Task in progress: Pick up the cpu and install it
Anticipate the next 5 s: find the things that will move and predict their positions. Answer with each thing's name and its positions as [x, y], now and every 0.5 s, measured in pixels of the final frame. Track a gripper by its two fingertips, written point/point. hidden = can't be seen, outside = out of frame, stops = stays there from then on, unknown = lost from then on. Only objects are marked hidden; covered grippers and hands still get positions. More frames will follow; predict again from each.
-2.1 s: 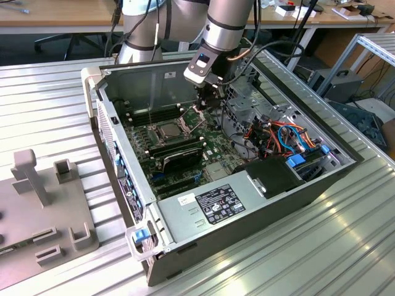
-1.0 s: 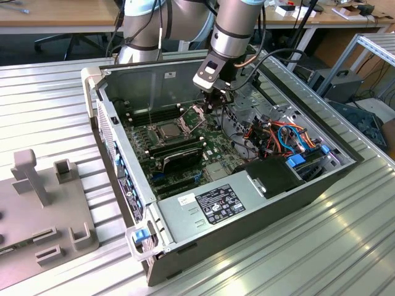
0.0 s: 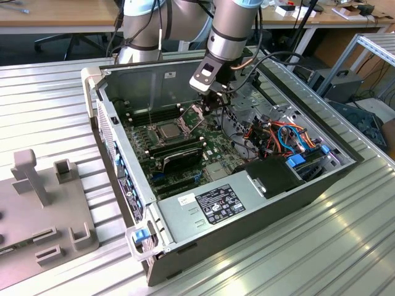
metal CPU socket retention plate: [192, 119] [190, 119] [188, 118] [180, 123] [170, 130] stops
gripper: [205, 114]/[205, 113] [200, 115]/[200, 114] [198, 115]/[198, 115] [190, 117]/[190, 117] [183, 118]/[183, 118] [183, 119]/[183, 118] [178, 120]/[178, 120] [172, 122]/[172, 122] [165, 125]/[165, 125] [164, 127]/[163, 127] [163, 127]/[162, 127]

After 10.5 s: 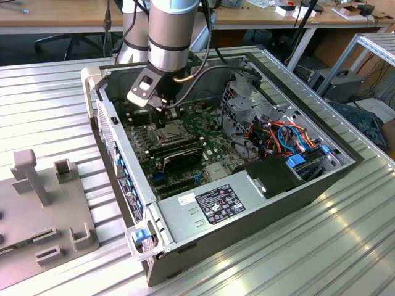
gripper: [161, 126]/[161, 126] [161, 126]/[161, 125] [163, 125]/[163, 125] [169, 124]/[169, 124] [170, 122]/[170, 122] [170, 121]/[170, 121] [171, 121]/[170, 121] stops

